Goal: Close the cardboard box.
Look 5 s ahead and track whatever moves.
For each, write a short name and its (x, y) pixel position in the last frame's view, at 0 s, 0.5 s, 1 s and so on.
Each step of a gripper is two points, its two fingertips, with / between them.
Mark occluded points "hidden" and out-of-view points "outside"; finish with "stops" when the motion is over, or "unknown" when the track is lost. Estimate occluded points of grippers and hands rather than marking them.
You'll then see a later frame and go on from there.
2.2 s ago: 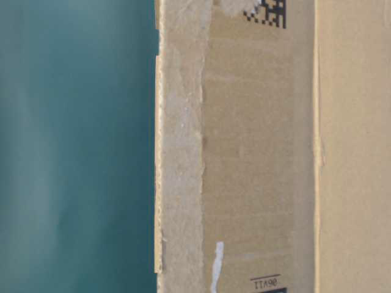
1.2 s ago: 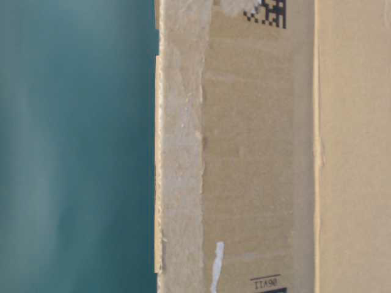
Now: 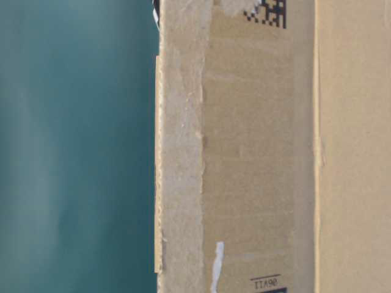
cardboard box: (274, 146) (274, 146) (274, 146) (274, 146) (274, 146) (274, 146) (274, 146) (274, 146) (274, 146) (273, 146) (285, 147)
left gripper: outside outside outside (221, 152)/(221, 152) (229, 128)/(229, 128) (242, 125)/(242, 125) stops
right gripper: (211, 70)/(211, 70) (239, 88)/(239, 88) (244, 90)/(244, 90) (244, 90)/(244, 90) (244, 90)/(244, 90) (244, 90)/(244, 90) (198, 77)/(195, 77) outside outside (195, 4)/(189, 4) (224, 20)/(218, 21)

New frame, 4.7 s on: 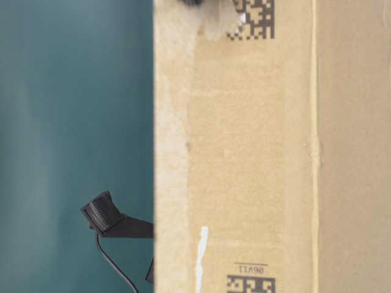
cardboard box: (272, 146) (293, 148) (304, 149) (297, 150) (297, 150) (297, 150) (295, 150) (287, 150) (288, 150) (309, 149) (316, 148)
left gripper: (243, 126)/(243, 126) (243, 126)/(242, 125) (231, 129)/(228, 127) (167, 139)/(163, 136) (167, 154)/(164, 151) (203, 165)/(201, 162) (201, 169)/(199, 166) (183, 174)/(181, 171) (188, 185)/(186, 182) (233, 204)/(231, 201) (254, 209)/(251, 205)
right gripper: (195, 4)/(189, 4) (243, 31)/(236, 33) (281, 53)/(274, 56) (281, 53)/(274, 56) (281, 53)/(273, 57) (280, 54)/(273, 58) (279, 55)/(272, 58) (278, 56)/(271, 59) (277, 57)/(269, 60) (275, 59)/(268, 62) (270, 63)/(263, 66)

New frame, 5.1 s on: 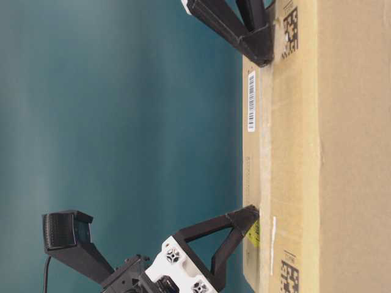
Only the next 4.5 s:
left gripper: (258, 210)/(255, 206) (257, 210)/(254, 206) (259, 217)/(254, 212) (244, 238)/(234, 231) (253, 254)/(241, 248) (262, 251)/(252, 247) (266, 250)/(257, 247) stops
right gripper: (269, 63)/(261, 67) (257, 70)/(251, 73) (263, 70)/(257, 73) (266, 73)/(259, 76) stops

